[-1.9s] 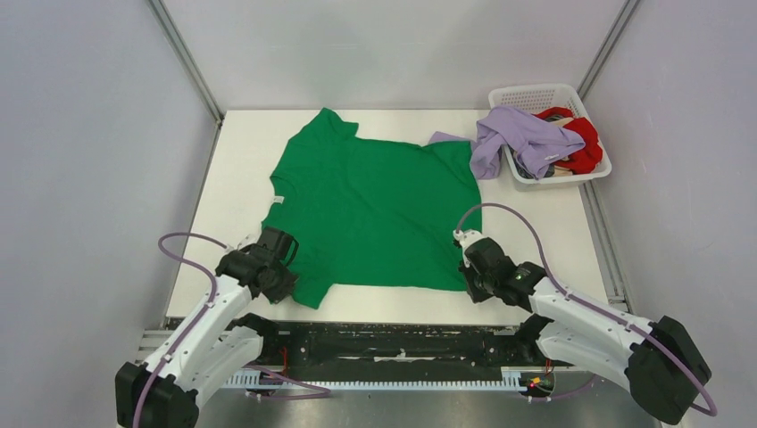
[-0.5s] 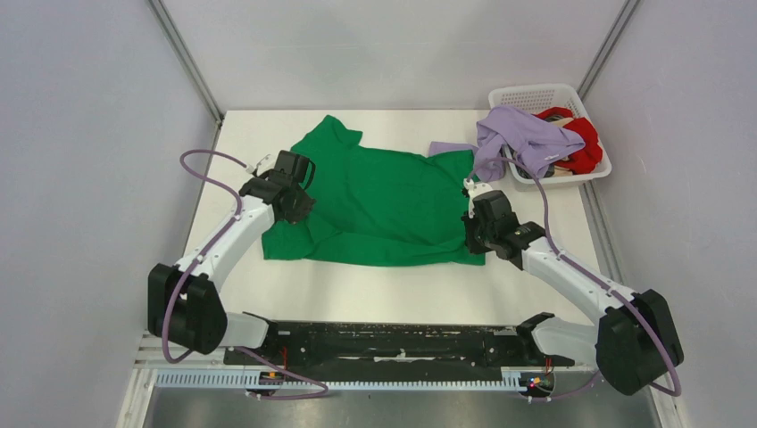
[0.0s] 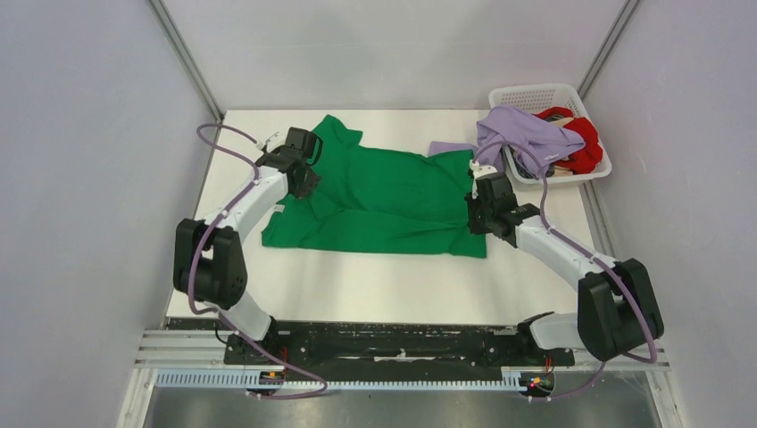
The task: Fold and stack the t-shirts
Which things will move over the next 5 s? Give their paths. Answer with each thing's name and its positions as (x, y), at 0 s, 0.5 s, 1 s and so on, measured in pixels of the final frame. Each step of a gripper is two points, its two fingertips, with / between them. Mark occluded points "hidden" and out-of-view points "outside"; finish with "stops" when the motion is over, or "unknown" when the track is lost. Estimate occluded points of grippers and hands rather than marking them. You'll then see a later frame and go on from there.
green t-shirt: (374, 196) (374, 197) (374, 197) (374, 197) (374, 198) (369, 208) (364, 239) stops
robot's left gripper: (308, 190)/(309, 189) (305, 192)/(328, 171) (319, 211)/(341, 191) (337, 174)/(358, 155) (311, 201)/(333, 183) (296, 232)/(317, 211) (278, 267)/(301, 245) (273, 281)/(296, 257) (270, 287)/(290, 261) (287, 247)/(308, 223) (279, 269)/(300, 246)
robot's right gripper: (470, 224)/(474, 223) (457, 212)/(490, 208) (446, 235)/(474, 226) (449, 232)/(478, 223) (427, 246)/(453, 233) (423, 261)/(451, 248) (421, 308)/(446, 288) (428, 309)/(454, 290) (431, 278)/(461, 261) (434, 252)/(467, 242) (439, 249)/(472, 240)

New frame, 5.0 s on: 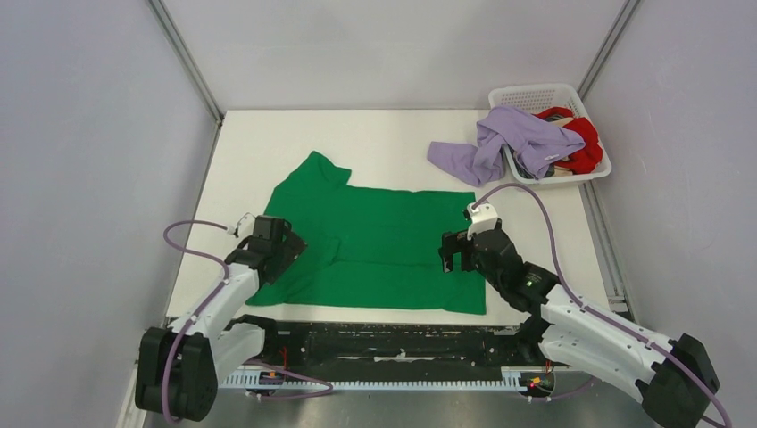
robot's left gripper: (278, 270)/(300, 247) (274, 276)/(296, 252) (282, 176)/(306, 155) (295, 149)/(318, 136) (296, 159)/(314, 151) (304, 159)/(314, 156) (307, 161)/(307, 161) (302, 169)/(302, 169) (303, 175)/(303, 175) (301, 179)/(301, 179) (291, 183)/(291, 183)
robot's right gripper: (439, 250)/(472, 240) (440, 244)/(472, 235) (455, 204)/(487, 208) (455, 201)/(486, 205) (457, 200)/(489, 204) (460, 200)/(491, 203) (456, 196)/(487, 201) (449, 182)/(476, 187) (453, 185)/(470, 188) (463, 194)/(463, 194) (458, 190)/(458, 190)

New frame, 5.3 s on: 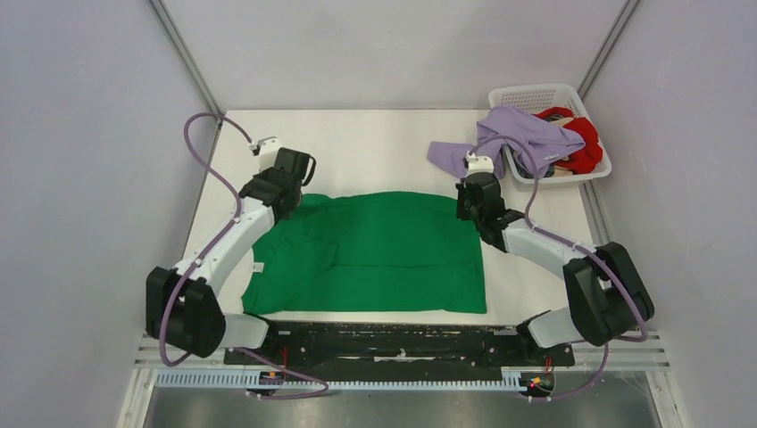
green t-shirt: (367, 253) (367, 265) (367, 267) (367, 267) (367, 267) (367, 267) (367, 267) (366, 263) (363, 242) (384, 205) (388, 197)
robot's left gripper: (277, 197)/(277, 197) (265, 232)/(265, 232) (262, 258)/(263, 257) (258, 261)/(283, 237) (295, 245)/(322, 228) (306, 259)/(333, 243) (327, 283)/(355, 275) (306, 253)/(332, 237) (311, 207)/(330, 186) (377, 138)/(391, 120) (394, 132)/(407, 114)
robot's right gripper: (462, 201)/(462, 201) (465, 212)/(466, 212) (466, 227)/(468, 227) (458, 241)/(490, 237) (451, 237)/(483, 233) (449, 238)/(480, 234) (448, 241)/(478, 234) (431, 261)/(457, 248) (420, 274)/(443, 258) (399, 307)/(413, 281) (391, 286)/(410, 259)

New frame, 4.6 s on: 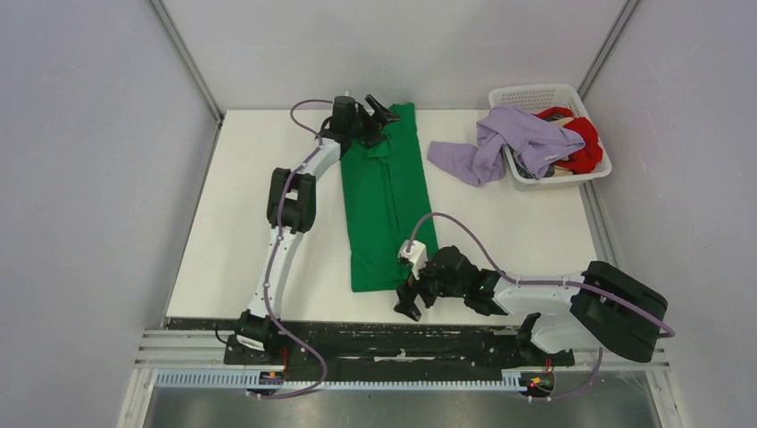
green t-shirt: (388, 197) (389, 197) (389, 197) (389, 197) (389, 197) (387, 212) (385, 206) (383, 190) (382, 183) stops
robot's left gripper: (386, 136)/(399, 119) (391, 130)/(407, 113) (350, 231)/(376, 222) (346, 285)/(366, 279) (362, 279)/(362, 279) (356, 302)/(356, 302) (369, 271)/(369, 271) (356, 221)/(356, 221) (353, 191)/(353, 191) (355, 180)/(355, 180) (347, 184)/(357, 175)
robot's right gripper: (394, 309)/(408, 282) (393, 276)/(415, 252) (424, 272)/(450, 256) (430, 290)/(448, 275) (433, 283)/(436, 281) (427, 307)/(427, 306) (416, 276)/(417, 276) (412, 223)/(412, 223) (414, 189)/(414, 188) (416, 182)/(416, 181) (411, 176)/(417, 174)

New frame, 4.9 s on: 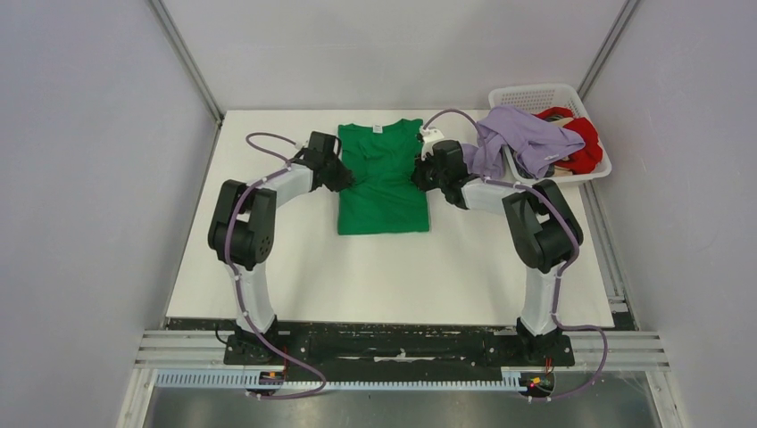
green t-shirt: (382, 177) (382, 177) (382, 177) (382, 177) (382, 177) (380, 204) (377, 230) (377, 221) (377, 211) (377, 203) (377, 201)
robot's left gripper: (350, 182)/(354, 179) (338, 174)/(358, 154) (331, 234)/(353, 218) (339, 232)/(349, 225) (345, 228)/(345, 228) (336, 246)/(336, 246) (324, 262)/(324, 262) (330, 225)/(330, 225) (336, 181)/(336, 181) (339, 172)/(339, 172) (327, 168)/(350, 151)
robot's right gripper: (413, 177)/(415, 177) (409, 170)/(436, 164) (418, 230)/(442, 220) (418, 237)/(438, 227) (418, 229)/(427, 224) (419, 250)/(419, 249) (415, 275)/(416, 274) (418, 232)/(418, 231) (423, 195)/(423, 195) (418, 183)/(419, 183) (409, 170)/(433, 166)

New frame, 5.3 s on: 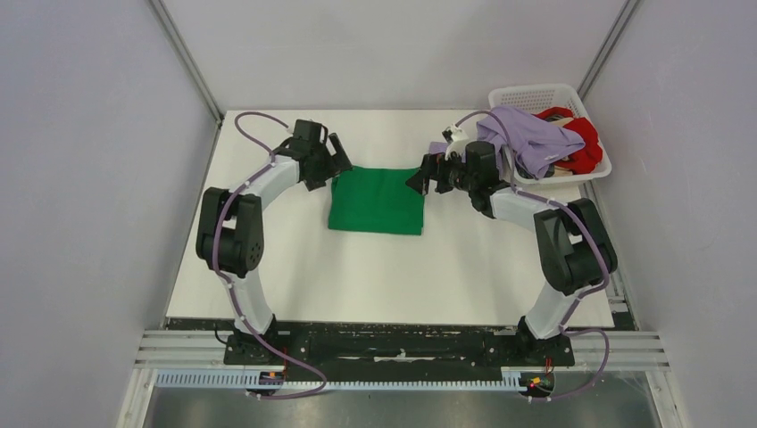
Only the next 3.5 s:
green t-shirt: (377, 201) (377, 200) (351, 186) (303, 159) (274, 146) (267, 145) stops
robot's left gripper: (327, 182)/(352, 168) (339, 193)/(344, 190) (316, 172)/(316, 172) (266, 135)/(266, 135) (246, 122)/(246, 122) (222, 120)/(249, 119) (284, 153)/(315, 147) (280, 212)/(309, 204)
robot's right gripper: (408, 182)/(430, 175) (419, 198)/(441, 186) (424, 210)/(446, 195) (432, 210)/(457, 194) (437, 207)/(464, 192) (442, 206)/(471, 194) (459, 209)/(489, 205) (475, 221)/(507, 219)

